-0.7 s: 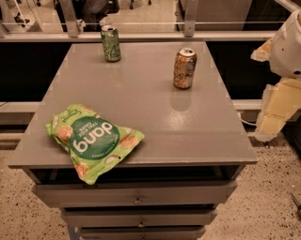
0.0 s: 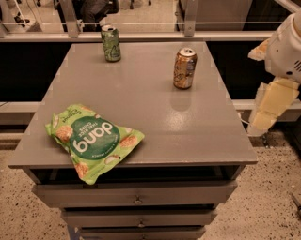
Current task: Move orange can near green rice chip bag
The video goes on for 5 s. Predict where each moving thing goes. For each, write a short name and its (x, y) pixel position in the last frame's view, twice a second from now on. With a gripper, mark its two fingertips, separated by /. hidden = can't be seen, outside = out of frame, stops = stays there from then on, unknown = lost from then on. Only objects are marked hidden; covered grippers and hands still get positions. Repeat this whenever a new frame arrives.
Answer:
orange can: (185, 68) (185, 68) (185, 68) (185, 68) (185, 68) (184, 67) (181, 64) (175, 69) (169, 75) (159, 86) (146, 99)
robot gripper: (253, 132)/(250, 55) (231, 111)/(240, 49) (209, 94)/(225, 45) (192, 84)/(211, 45) (177, 77)/(196, 47) (167, 72)/(183, 50) (163, 66)/(174, 49) (158, 70)/(168, 54) (152, 74)/(161, 58) (143, 84)/(150, 68) (130, 97)/(135, 81)

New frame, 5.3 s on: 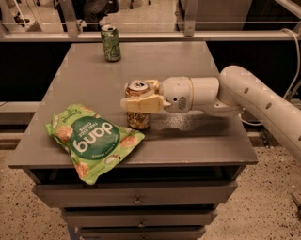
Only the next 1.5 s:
orange can: (138, 105) (133, 109) (132, 113) (131, 115)
robot gripper: (122, 103)/(127, 87) (118, 109)/(120, 91) (123, 118)/(121, 89) (129, 125)/(123, 86)

